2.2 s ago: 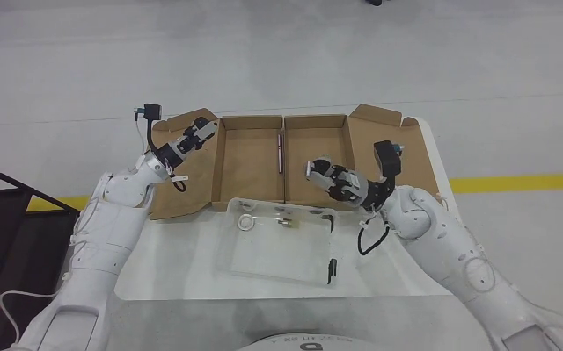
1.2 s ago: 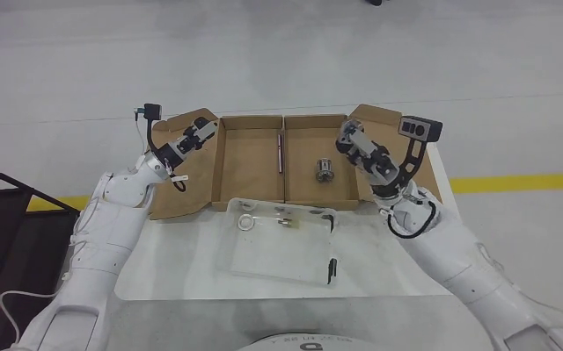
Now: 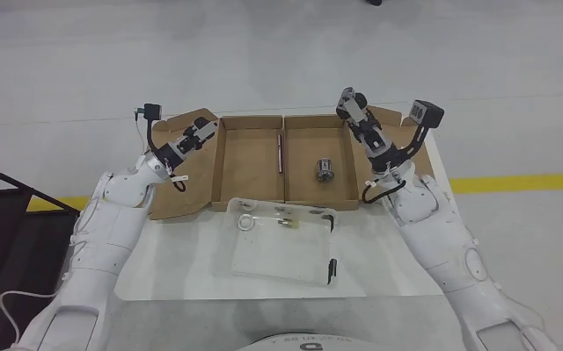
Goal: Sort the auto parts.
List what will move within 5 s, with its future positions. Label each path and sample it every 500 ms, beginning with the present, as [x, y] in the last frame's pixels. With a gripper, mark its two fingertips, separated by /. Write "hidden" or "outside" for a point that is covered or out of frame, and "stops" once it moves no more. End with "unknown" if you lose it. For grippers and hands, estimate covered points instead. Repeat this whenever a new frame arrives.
silver elbow fitting: [347, 94] [340, 99] [318, 104] [306, 113] [292, 135] [284, 151] [276, 165] [272, 170] [269, 175] [268, 180] [267, 179]
robot's left gripper: [208, 123]/[215, 125] [208, 123]/[215, 125] [240, 143]/[239, 166] [244, 139]/[240, 170] [248, 143]/[248, 169] [255, 149]/[259, 166] [266, 159]/[270, 176] [270, 167]/[272, 184] [267, 169]/[269, 180] [270, 177]/[271, 187] [270, 181]/[270, 182]
robot's right gripper: [348, 97]/[348, 96] [340, 102]/[340, 102] [318, 106]/[318, 105] [308, 114]/[309, 113] [292, 138]/[293, 137] [279, 163]/[279, 161] [276, 172]/[277, 170] [274, 171]/[274, 169] [269, 177]/[270, 176] [267, 184]/[268, 182] [267, 183]/[267, 182]

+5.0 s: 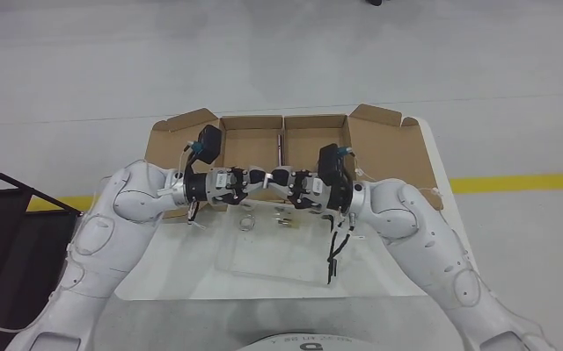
silver elbow fitting: [267, 179] [264, 175] [250, 156] [239, 140] [247, 147] [253, 153] [259, 156] stops
robot's left gripper: [270, 181]/[270, 182] [264, 176]/[264, 177] [244, 158]/[244, 159] [235, 139]/[236, 139] [245, 147]/[246, 148] [242, 152]/[250, 155] [232, 140]/[261, 156] [238, 131]/[262, 148] [236, 131]/[256, 150] [236, 131]/[256, 150] [222, 113]/[237, 125]
robot's right gripper: [267, 183]/[267, 182] [265, 188]/[268, 175] [284, 181]/[296, 140] [307, 176]/[322, 128] [308, 176]/[324, 128] [308, 176]/[324, 128] [308, 176]/[324, 128] [308, 176]/[324, 128] [308, 176]/[324, 128] [288, 194]/[305, 140] [270, 218]/[283, 167]

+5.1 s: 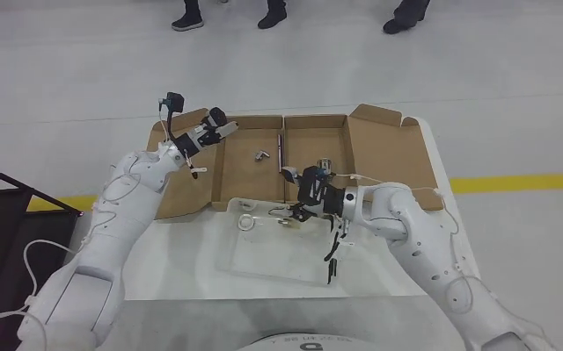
brass and steel connector: [288, 223] [288, 223] hidden hidden hidden hidden hidden hidden [280, 230] [280, 221] [284, 201]
robot's left gripper: [221, 113]/[236, 125] [222, 113]/[236, 125] [222, 115]/[237, 125] [220, 114]/[234, 123] [225, 118]/[240, 128] [227, 120]/[243, 131] [224, 121]/[240, 131] [224, 123]/[239, 134] [226, 124]/[241, 135] [228, 124]/[244, 136] [229, 126]/[245, 139]
robot's right gripper: [270, 218]/[282, 170] [273, 244]/[280, 187] [275, 251]/[278, 208] [275, 238]/[279, 211] [282, 236]/[285, 214] [282, 240]/[285, 219] [281, 241]/[284, 220] [282, 236]/[284, 223] [281, 231]/[281, 228] [278, 224]/[278, 221] [284, 197]/[284, 196]

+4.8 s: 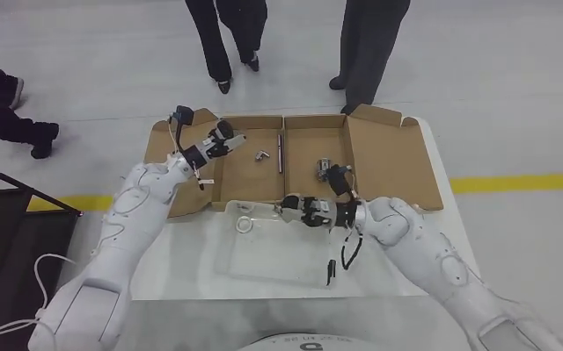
brass and steel connector: [281, 211] [290, 186] [286, 185] [328, 161] [369, 137] [370, 131] [363, 134] [360, 135] [311, 133] [309, 139] [309, 151]
robot's right gripper: [281, 208]/[281, 205] [294, 183]/[293, 182] [291, 182]/[289, 181] [352, 146]/[348, 148] [379, 131]/[374, 133] [377, 126]/[373, 127] [369, 129]/[365, 129] [367, 129]/[363, 129] [312, 126]/[313, 126] [307, 133]/[310, 133] [306, 147]/[310, 147]

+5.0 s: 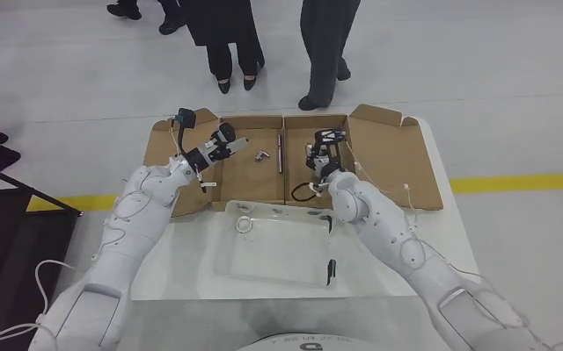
robot's left gripper: [230, 127]/[246, 141] [230, 127]/[246, 141] [230, 127]/[246, 141] [230, 127]/[246, 141] [238, 140]/[255, 170] [260, 170]/[271, 213] [267, 176]/[280, 221] [264, 188]/[285, 229] [260, 189]/[285, 229] [260, 189]/[285, 229] [249, 199]/[282, 238]
robot's right gripper: [306, 147]/[310, 147] [297, 144]/[311, 142] [300, 139]/[304, 135] [310, 152]/[310, 142] stops

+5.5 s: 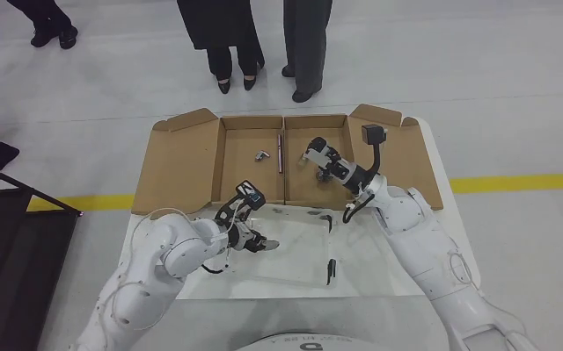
robot's left gripper: [246, 212]/[279, 246] [247, 214]/[280, 244] [247, 215]/[281, 241] [244, 214]/[277, 237] [261, 222]/[289, 254] [251, 217]/[282, 246] [252, 218]/[283, 246] [260, 220]/[290, 251] [248, 217]/[280, 240] [253, 220]/[283, 244] [272, 231]/[298, 264]

